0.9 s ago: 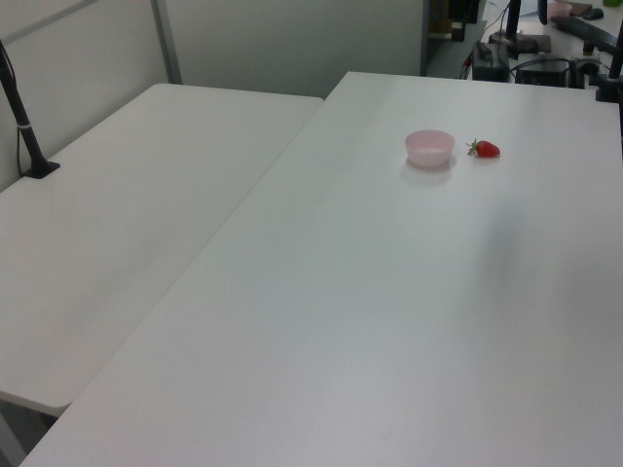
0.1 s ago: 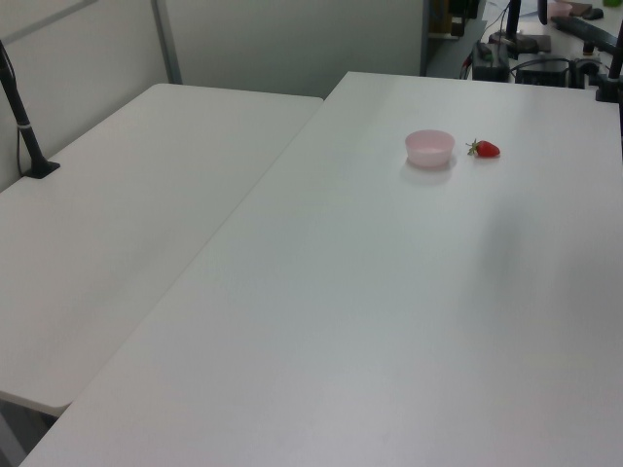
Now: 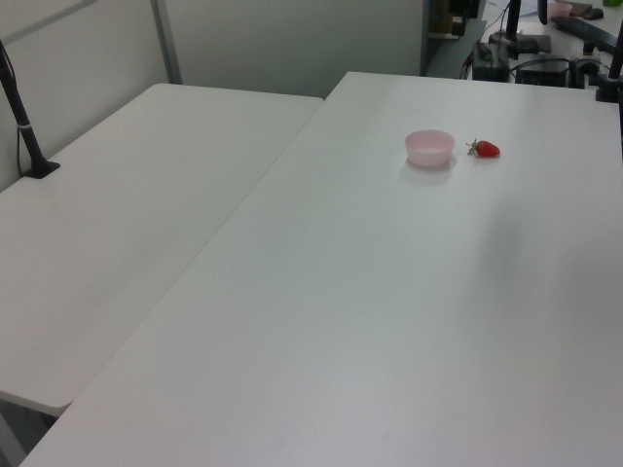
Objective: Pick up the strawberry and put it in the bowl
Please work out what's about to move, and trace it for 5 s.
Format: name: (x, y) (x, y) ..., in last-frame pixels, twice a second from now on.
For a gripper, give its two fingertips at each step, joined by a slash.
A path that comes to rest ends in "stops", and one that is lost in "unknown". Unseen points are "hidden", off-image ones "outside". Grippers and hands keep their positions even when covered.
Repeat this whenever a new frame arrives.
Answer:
red strawberry: (485, 149) (485, 149) (485, 149) (485, 149) (485, 149) (485, 149) (486, 149) (478, 117) (432, 129) (433, 147) (438, 150)
gripper: (471, 18)/(458, 35) (482, 10)/(472, 26) (488, 27)/(483, 43) (501, 72)/(503, 88) (500, 110)/(502, 126) (488, 136)/(485, 152) (484, 148)/(482, 157) (481, 121)/(477, 129) (431, 116)/(423, 125) (418, 112)/(403, 131) (442, 91)/(427, 114)

